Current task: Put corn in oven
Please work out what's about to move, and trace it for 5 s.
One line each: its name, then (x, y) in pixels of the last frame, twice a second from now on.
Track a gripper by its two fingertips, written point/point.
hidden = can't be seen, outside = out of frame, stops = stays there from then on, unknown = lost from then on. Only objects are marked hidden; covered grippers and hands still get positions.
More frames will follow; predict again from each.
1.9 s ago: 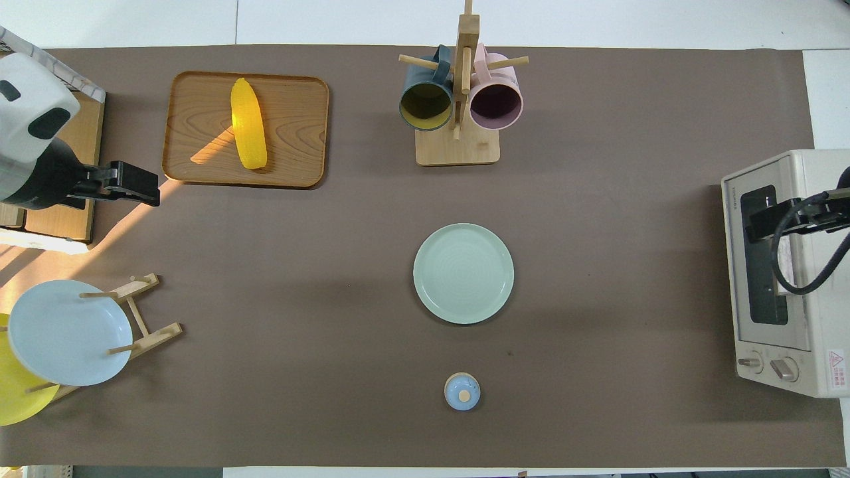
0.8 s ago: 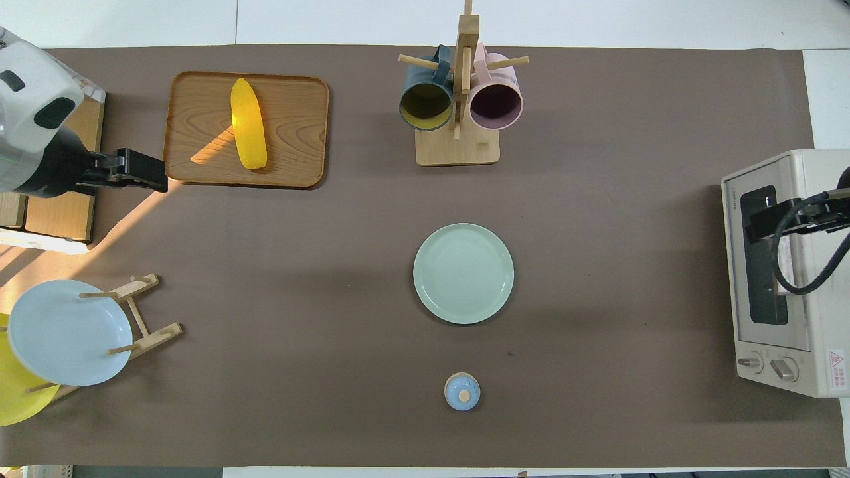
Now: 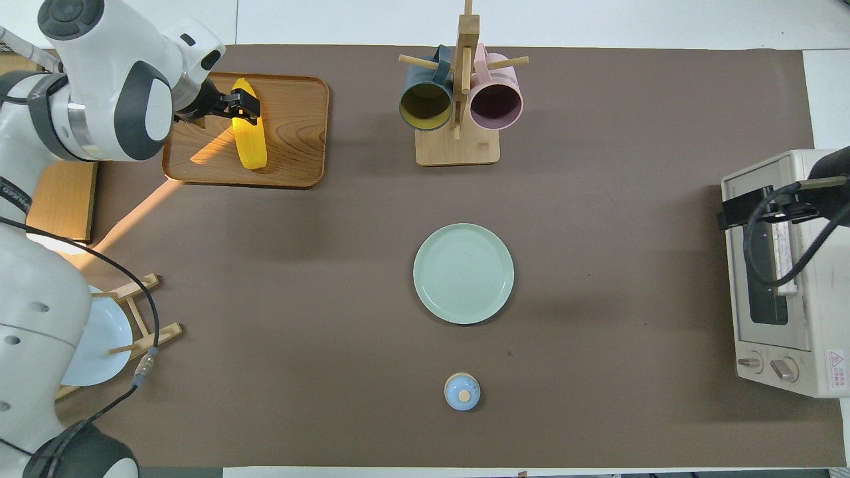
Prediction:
yellow corn cob: (248, 123) (251, 125) (305, 164) (358, 202) (413, 241) (462, 270) stops
toaster oven door with glass window: (766, 255) (766, 255) (766, 255) (766, 255) (766, 255) (757, 255) (731, 255) (704, 257) (694, 260) stops
robot's left gripper: (249, 118)/(202, 121) (264, 114)/(222, 117) (261, 112)/(235, 114) (327, 136)/(297, 143) (429, 224)/(399, 228) (475, 253)/(447, 257) (477, 250)/(447, 254) (444, 225)/(395, 231) (304, 184)/(247, 190) (187, 186)/(120, 192) (157, 206)/(86, 212)
robot's right gripper: (793, 215)/(725, 221) (762, 229)/(704, 234) (765, 240)/(760, 240) (779, 243)/(779, 243) (777, 248)/(777, 248) (766, 248)/(766, 248) (704, 250)/(704, 251) (661, 253)/(661, 253) (639, 255)/(639, 256) (635, 257)/(634, 257) (608, 238)/(580, 242)

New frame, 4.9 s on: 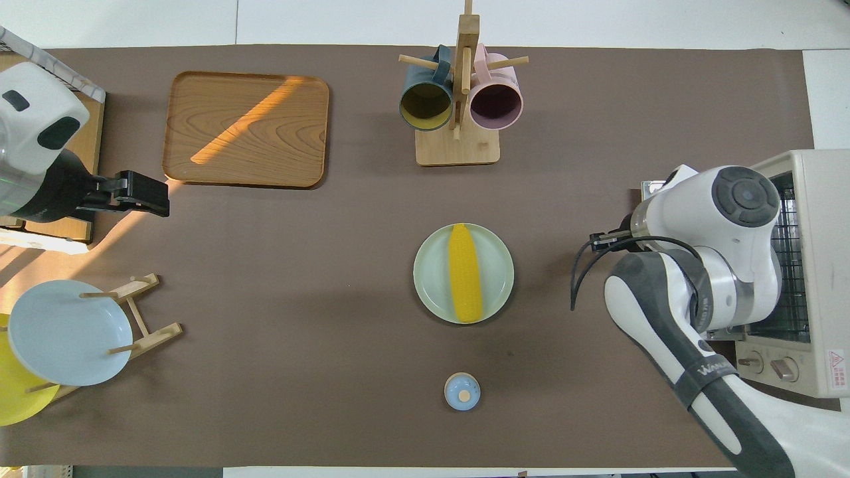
yellow corn cob: (465, 272) (465, 272) hidden (474, 255) (519, 242) (595, 232) (688, 243) (744, 254) hidden hidden (772, 266)
pale green plate: (464, 274) (464, 274) (464, 274) (467, 261) (506, 245) (578, 235) (677, 242) (745, 256) (771, 261) stops
robot's right gripper: (621, 244)/(599, 247) (509, 238)/(457, 238) (444, 252)/(399, 250) (427, 254)/(416, 254) (443, 247)/(441, 247) (520, 229)/(518, 229) (627, 239)/(625, 239) (694, 254)/(693, 254) (723, 260)/(721, 260) (729, 257)/(707, 260) (704, 242)/(678, 245)

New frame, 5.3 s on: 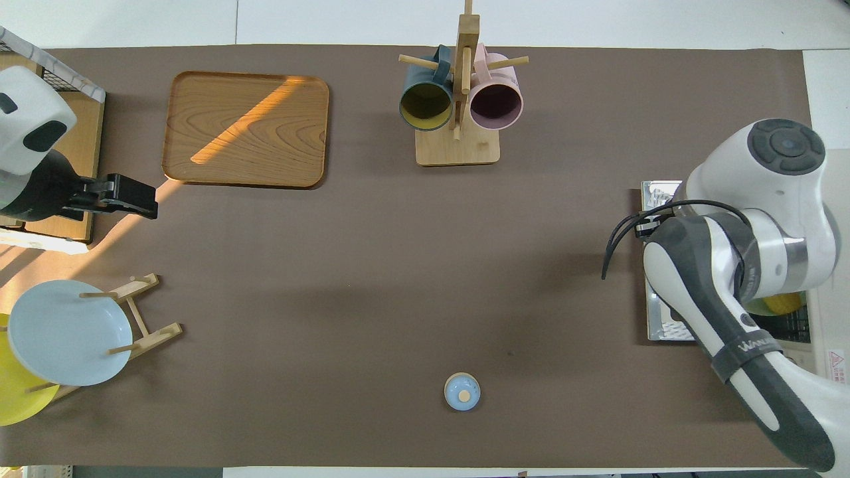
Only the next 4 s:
pale green plate: (764, 262) (764, 262) (764, 262) (770, 262) (789, 262) (805, 262) stops
toaster oven door with glass window: (689, 260) (691, 260) (693, 260) (703, 259) (737, 257) (766, 255) stops
robot's right gripper: (650, 242)/(647, 242) (623, 258)/(623, 258) (637, 258)/(637, 258) (666, 254)/(666, 254) (785, 250)/(784, 250) (808, 243)/(781, 247) (839, 215)/(769, 221) (839, 221)/(769, 226) (827, 217)/(755, 224)

